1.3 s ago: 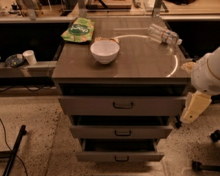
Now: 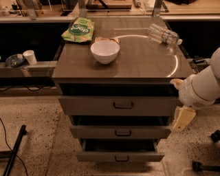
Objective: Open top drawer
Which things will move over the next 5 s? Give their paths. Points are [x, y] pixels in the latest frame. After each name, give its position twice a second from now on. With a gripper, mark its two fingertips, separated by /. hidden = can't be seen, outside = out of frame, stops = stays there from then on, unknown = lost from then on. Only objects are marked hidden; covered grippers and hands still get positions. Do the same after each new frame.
grey top drawer: [123, 100] [123, 100] [123, 100] [123, 100] [123, 100] [123, 100] [123, 100] [123, 101] [123, 104] [123, 109] [123, 109]
robot gripper with yellow fingers: [170, 81]/[174, 131] [166, 84]/[175, 131] [161, 87]/[174, 132] [159, 89]/[173, 132] [157, 91]/[171, 132] [155, 93]/[170, 132] [155, 94]/[166, 127] [155, 96]/[162, 121] [156, 101]/[161, 118] [157, 105]/[163, 122] [156, 95]/[166, 125]

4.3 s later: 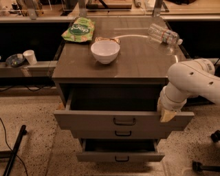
grey top drawer: [123, 109] [123, 109] [123, 110] [124, 111] [124, 111] [124, 112] [124, 112] [124, 112] [124, 114] [124, 117] [125, 120]
robot gripper with yellow fingers: [158, 109]/[162, 121] [156, 99]/[165, 124] [156, 92]/[171, 132] [156, 93]/[171, 134] [156, 97]/[172, 138] [156, 102]/[173, 144] [157, 108]/[176, 152] [159, 112]/[179, 158] [161, 118]/[177, 156] [161, 125]/[172, 151] [161, 126]/[171, 150]

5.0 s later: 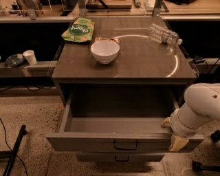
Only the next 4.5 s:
robot gripper with yellow fingers: [161, 126]/[171, 150] [161, 124]/[172, 152] [162, 121]/[176, 156] [162, 117]/[181, 163] [164, 121]/[181, 165] [165, 129]/[178, 165] [167, 137]/[176, 165] [167, 137]/[182, 173] [166, 127]/[190, 175] [167, 121]/[191, 175]

